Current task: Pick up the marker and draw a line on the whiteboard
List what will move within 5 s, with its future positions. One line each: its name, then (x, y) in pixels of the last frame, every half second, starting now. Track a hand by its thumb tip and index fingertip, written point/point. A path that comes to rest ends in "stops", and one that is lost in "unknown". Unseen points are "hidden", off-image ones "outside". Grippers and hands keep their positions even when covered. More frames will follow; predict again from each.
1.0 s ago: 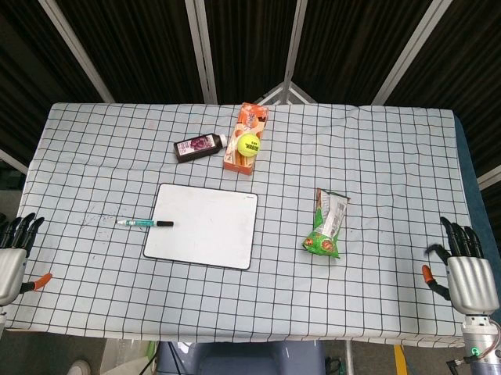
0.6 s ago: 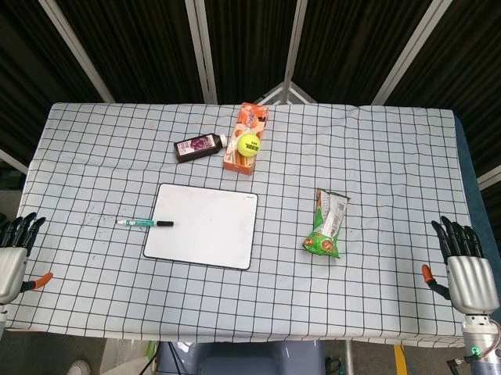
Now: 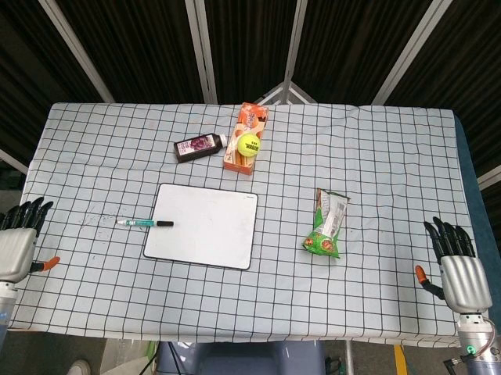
teal marker with black cap: (146, 223) (146, 223) (146, 223) (146, 223) (147, 223) (157, 217) (192, 202) (221, 202) (232, 210) (235, 215) (238, 227)
left robot hand: (59, 258)/(52, 202) (100, 230)/(99, 209) (136, 223)/(137, 211) (149, 227)/(150, 217) (153, 226)/(154, 218) (163, 220)/(163, 213) (199, 204)/(195, 196) (227, 204)/(224, 196) (237, 211)/(234, 203) (241, 217)/(238, 210) (244, 229)/(241, 221)

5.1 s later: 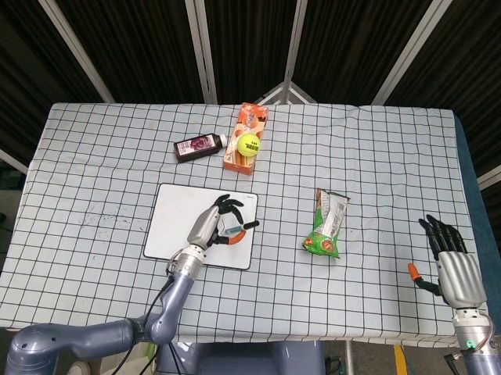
teal marker with black cap: (239, 229) (236, 226) (225, 208) (239, 210) (243, 215) (240, 216) (221, 209) (192, 191) (162, 185) (136, 206) (129, 222)
left robot hand: (244, 231)/(242, 223) (242, 227)/(239, 220) (232, 211)/(229, 203) (244, 213)/(242, 205) (248, 217)/(247, 209) (245, 218)/(243, 211) (227, 211)/(225, 204) (199, 194)/(196, 186) (168, 188)/(167, 181) (142, 212)/(142, 202) (138, 231)/(138, 205)

